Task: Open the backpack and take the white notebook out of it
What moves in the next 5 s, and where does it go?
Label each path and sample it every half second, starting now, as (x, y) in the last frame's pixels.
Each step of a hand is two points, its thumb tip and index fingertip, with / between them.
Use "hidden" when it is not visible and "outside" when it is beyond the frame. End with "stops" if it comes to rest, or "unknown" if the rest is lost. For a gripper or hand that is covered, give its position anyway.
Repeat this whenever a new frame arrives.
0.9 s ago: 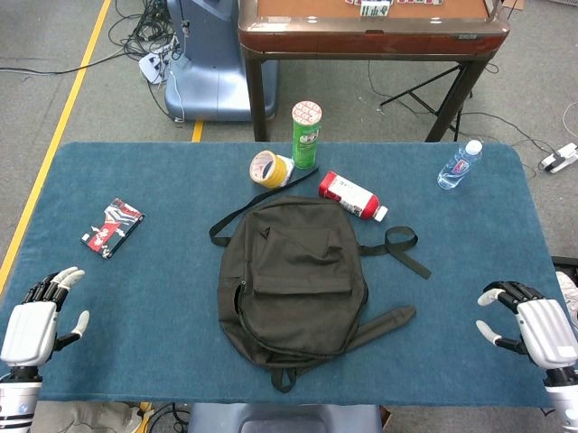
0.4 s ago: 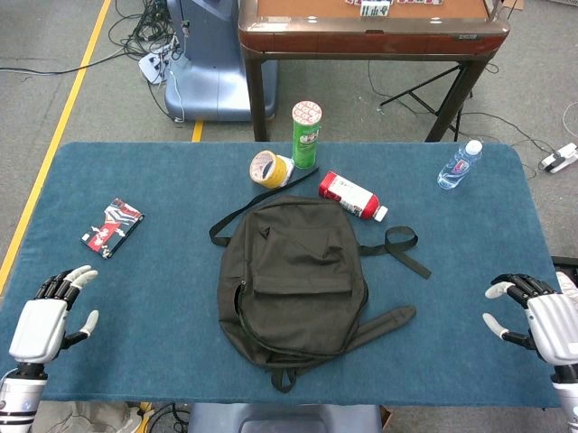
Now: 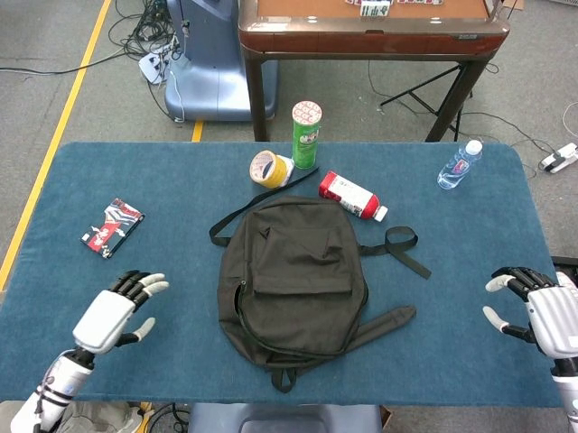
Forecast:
black backpack: (293, 282) (293, 282) (292, 282) (292, 283) (290, 306) (291, 316) (285, 314) (281, 311) (282, 311) (287, 310) (288, 310)
left robot hand: (154, 319)/(168, 285) (217, 341)/(240, 311) (256, 335)/(275, 312) (261, 324)/(272, 314) (265, 354)/(278, 346) (269, 322)/(279, 315) (257, 275)/(263, 266) (248, 250)/(249, 240) (250, 257)/(249, 247) (260, 263)/(258, 253) (257, 260)/(255, 251)
right robot hand: (484, 308)/(487, 289) (486, 308)/(488, 289) (489, 310)/(492, 291) (490, 310)/(494, 291) (490, 310)/(493, 291) (472, 320)/(473, 300) (400, 345)/(395, 328) (332, 355)/(323, 342) (309, 344)/(300, 332) (334, 345)/(322, 329) (317, 340)/(304, 320)

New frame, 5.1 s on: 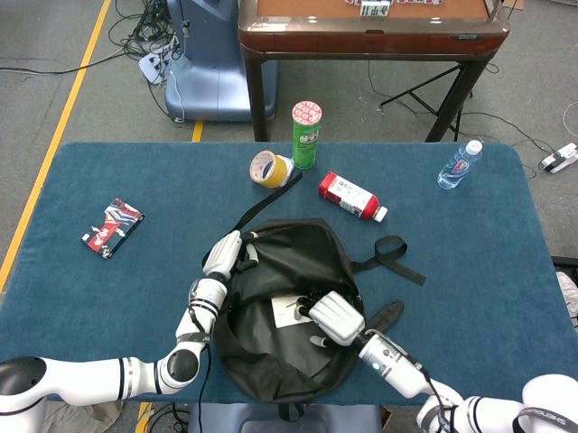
white notebook: (303, 306) (303, 306) (299, 301) (297, 297) (298, 303) (323, 331) (354, 310) (375, 278) (342, 265) (316, 271) (323, 279)
left robot hand: (256, 259)/(254, 250) (255, 259)/(253, 250) (253, 260)/(250, 251) (250, 259)/(248, 250) (247, 257)/(244, 249) (242, 260)/(239, 251) (243, 286)/(240, 276) (255, 315)/(260, 288) (248, 320)/(257, 286) (233, 313)/(239, 279) (226, 315)/(231, 279)
right robot hand: (312, 339)/(298, 318) (308, 332)/(293, 309) (302, 320)/(291, 304) (298, 309)/(291, 297) (300, 305)/(294, 296) (322, 307)/(315, 301) (367, 277)/(356, 273) (393, 241)/(381, 239) (357, 229)/(347, 228) (333, 243)/(318, 226) (348, 257)/(322, 218)

